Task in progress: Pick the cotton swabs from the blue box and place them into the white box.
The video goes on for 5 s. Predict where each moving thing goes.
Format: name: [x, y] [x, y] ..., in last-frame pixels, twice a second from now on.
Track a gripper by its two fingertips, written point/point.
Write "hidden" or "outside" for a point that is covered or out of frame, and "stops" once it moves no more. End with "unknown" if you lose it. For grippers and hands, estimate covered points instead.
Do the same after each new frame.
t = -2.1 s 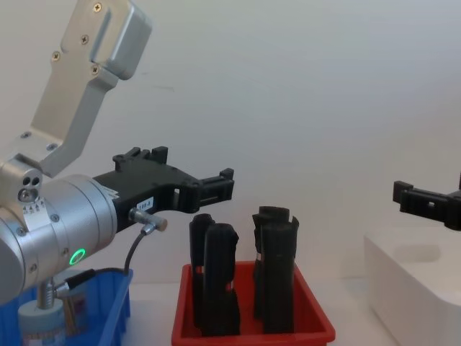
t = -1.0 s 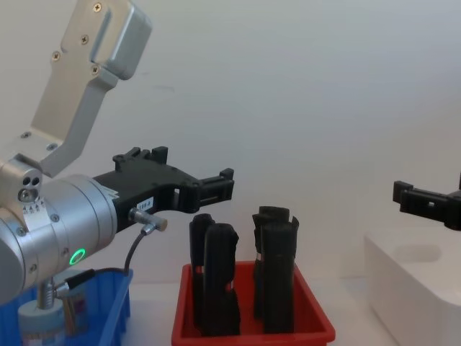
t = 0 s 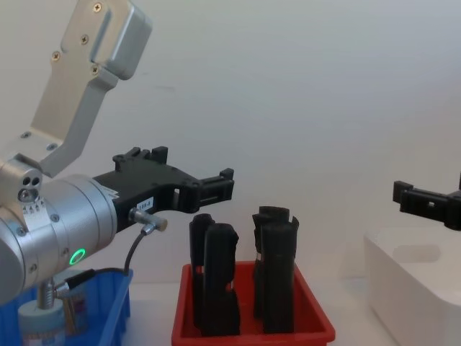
cotton swab jar with blue lid: [43, 334] [43, 334] [43, 334] [43, 334] [43, 334] [43, 334] [43, 334] [43, 334] [42, 334] [40, 332] [49, 311]
left gripper: [227, 181]/[161, 158] [214, 189]/[149, 167] [189, 202]/[125, 185] [156, 220]/[94, 208] [122, 236]/[61, 231] [94, 256]/[33, 252] [80, 276]/[20, 273] [76, 289]/[17, 288] [71, 298]/[19, 297] [63, 304]/[24, 303] [72, 278]/[33, 276]

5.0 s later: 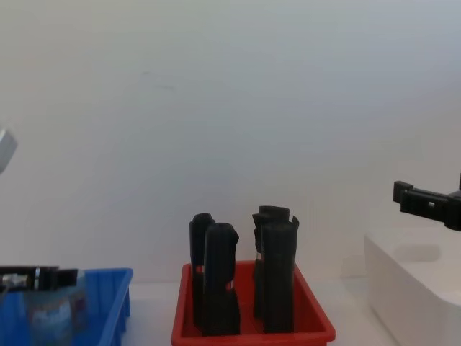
cotton swab jar with blue lid: [49, 311] [90, 253] [146, 215] [207, 195] [238, 186] [248, 182] [249, 182] stops
left gripper: [72, 278]/[33, 276] [115, 220]/[76, 217] [174, 185]/[135, 182] [235, 164]/[197, 161] [267, 152]/[230, 151] [277, 149]/[241, 147] [279, 148]/[242, 147] stops
right gripper: [400, 192]/[460, 181] [400, 192]/[460, 181] [400, 192]/[460, 181] [400, 192]/[460, 181] [400, 192]/[460, 181] [385, 194]/[447, 180] [344, 193]/[399, 177] [303, 191]/[351, 174] [268, 191]/[308, 173] [252, 195]/[287, 179] [236, 198]/[265, 185]

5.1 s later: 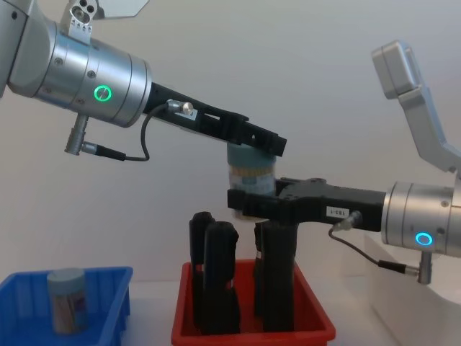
cotton swab jar with blue lid: [252, 180] [253, 176] [260, 175] [293, 175] [352, 175] [418, 175] [454, 193] [460, 238] hidden hidden hidden
left gripper: [281, 147]/[244, 146] [286, 148]/[240, 145] [289, 149]/[234, 142] [289, 149]/[233, 138] stops
right gripper: [233, 199]/[261, 187] [233, 194]/[261, 183] [240, 194]/[269, 182] [272, 194]/[303, 183] [329, 193]/[365, 184] [394, 192]/[433, 184] [435, 209]/[460, 202] [445, 230]/[460, 222] [445, 235]/[460, 226] [445, 234]/[460, 224] [447, 227]/[460, 218]

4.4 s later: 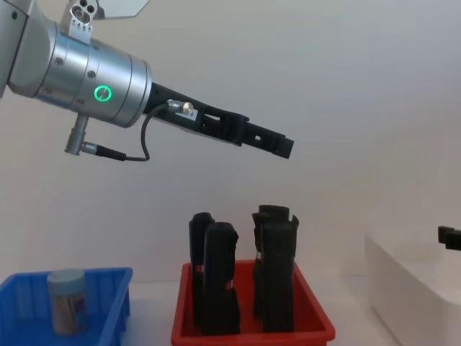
left gripper: [289, 149]/[233, 137] [289, 149]/[233, 137] [289, 149]/[233, 137] [280, 161]/[223, 146] [265, 174]/[209, 154] [249, 181]/[189, 157] [236, 182]/[172, 158] [227, 181]/[161, 158] stops
right gripper: [444, 235]/[460, 226] [447, 229]/[460, 219] [449, 222]/[460, 213] [431, 214]/[460, 204] [408, 200]/[460, 189] [400, 192]/[460, 182] stops

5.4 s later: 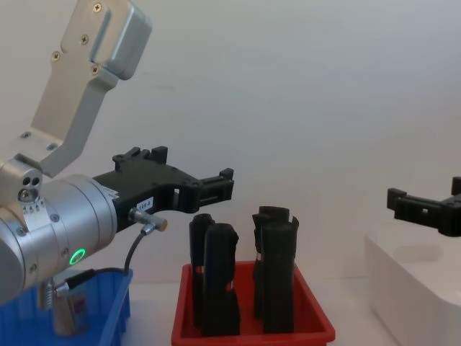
black roll of bags: [278, 277] [278, 277] [278, 277] [278, 277] [278, 277] [278, 277] [278, 277] [276, 276] [275, 268] [286, 233] [310, 177]
right gripper: [393, 199]/[458, 187] [379, 210]/[438, 198] [339, 222]/[392, 209] [308, 232]/[357, 219] [290, 242]/[336, 228] [274, 249]/[318, 234] [261, 252]/[302, 238] [254, 250]/[286, 239] [254, 238]/[281, 231] [267, 201]/[295, 194] [291, 143]/[321, 137]

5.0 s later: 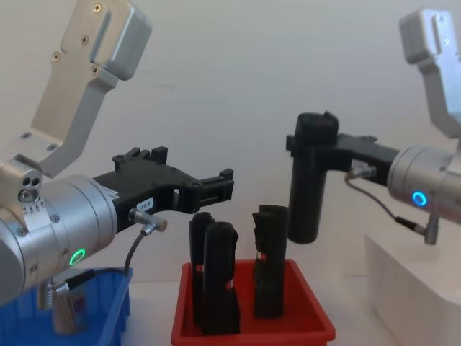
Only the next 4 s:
black roll of bags: [310, 177] [363, 150] [429, 154] [460, 185] [460, 223] [460, 288] stops
right gripper: [291, 143]/[321, 137] [344, 114]/[377, 108] [408, 115]/[444, 109] [440, 146]/[460, 141] [449, 185]/[460, 180] [444, 200]/[460, 193] [441, 201]/[460, 194] stops

